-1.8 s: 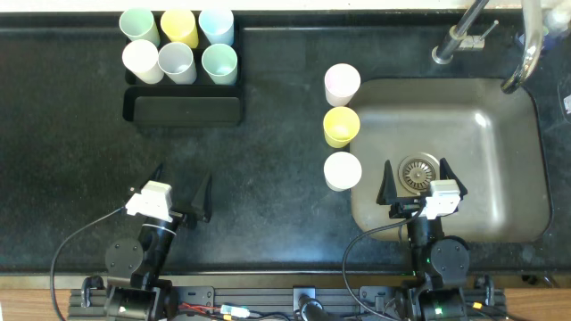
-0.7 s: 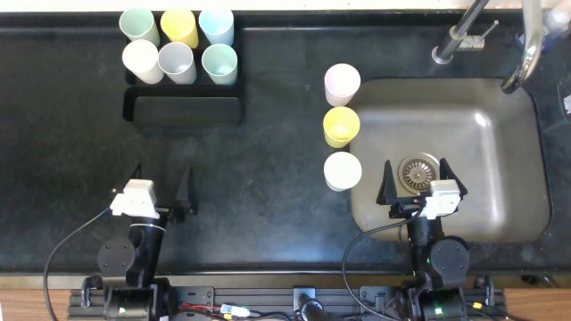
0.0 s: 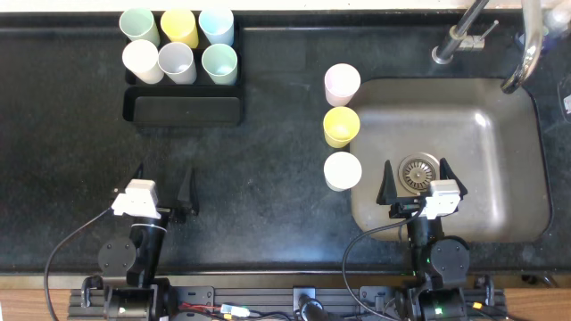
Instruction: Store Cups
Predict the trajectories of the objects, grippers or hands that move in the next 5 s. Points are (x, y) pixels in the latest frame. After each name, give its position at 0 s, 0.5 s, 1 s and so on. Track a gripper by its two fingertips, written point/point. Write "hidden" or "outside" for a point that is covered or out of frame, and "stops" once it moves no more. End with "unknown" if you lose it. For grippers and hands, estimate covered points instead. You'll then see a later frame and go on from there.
pink cup: (342, 85) (342, 85) (342, 85) (342, 85) (342, 85) (342, 85) (342, 84) (338, 78) (340, 77) (333, 68) (243, 64)
robot's left gripper: (142, 161)/(188, 165) (135, 125)/(187, 131) (225, 44)/(280, 59) (295, 73)/(344, 75) (308, 83)/(351, 80) (309, 80)/(346, 77) (300, 70)/(332, 66) (309, 71)/(325, 69) (322, 76)/(324, 76) (324, 74)/(324, 74) (189, 15)/(189, 15)

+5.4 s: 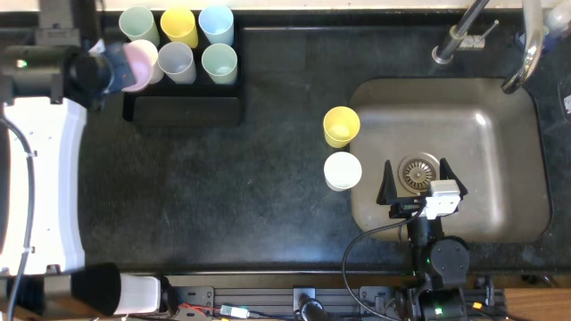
pink cup: (131, 68) (134, 77) (137, 87) (138, 94) (137, 96) (136, 97) (136, 97) (136, 97) (136, 97) hidden hidden
yellow cup: (341, 127) (341, 127) (341, 127) (341, 127) (341, 127) (341, 127) (341, 127) (341, 127) (325, 120) (248, 87) (185, 63)
robot's left gripper: (105, 71)/(105, 71) (117, 81)/(117, 81) (120, 83)/(120, 83) (119, 90)/(121, 90) (101, 90)/(131, 80) (196, 79)/(242, 75) (292, 114)/(331, 115) (307, 119)/(336, 121) (322, 123)/(324, 123) (314, 105)/(315, 105) (153, 84)/(153, 84)

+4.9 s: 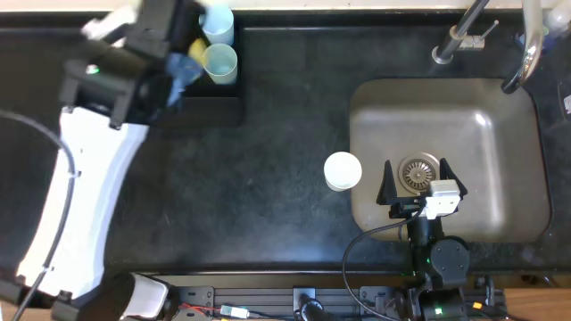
yellow cup: (186, 61) (181, 73) (176, 85) (173, 96) stops
robot's left gripper: (163, 70)/(163, 70) (160, 103)/(160, 102) (168, 107)/(168, 106) (169, 107)/(169, 107) (173, 112)/(173, 108) (160, 112)/(164, 89) outside (116, 99)/(176, 104) (129, 147)/(182, 150) (143, 161)/(192, 166) (144, 161)/(192, 166)

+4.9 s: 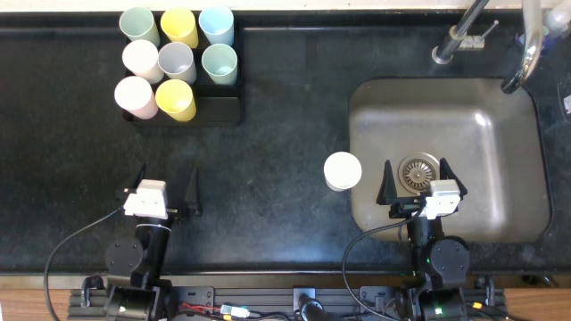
white cup: (343, 171) (343, 171) (343, 171) (343, 171) (343, 171) (343, 171) (343, 170) (334, 156) (282, 99) (244, 82) (228, 92)
robot's right gripper: (389, 162)/(440, 159) (389, 162)/(440, 159) (392, 159)/(445, 155) (382, 160)/(435, 154) (357, 161)/(401, 158) (348, 170)/(390, 164) (353, 170)/(378, 165) (360, 166)/(360, 166) (320, 99)/(320, 99) (252, 76)/(252, 76) (248, 90)/(248, 90)

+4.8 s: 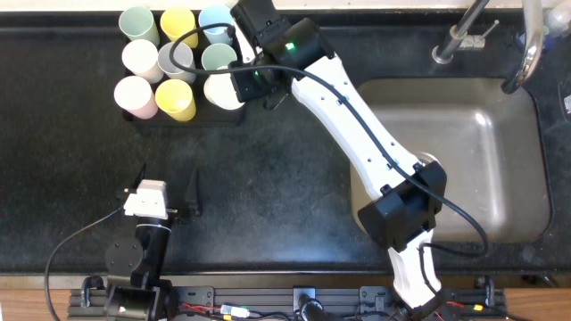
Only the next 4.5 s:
white cup: (226, 87) (232, 98) (228, 104) (220, 103) stops
robot's right gripper: (246, 87)/(246, 87) (250, 97)/(250, 97) (247, 103)/(247, 103) (240, 103)/(249, 100) (239, 85)/(274, 71) (347, 107)/(399, 92) (395, 155)/(451, 147) (382, 162)/(432, 155) (380, 165)/(428, 158) (380, 165)/(428, 158)

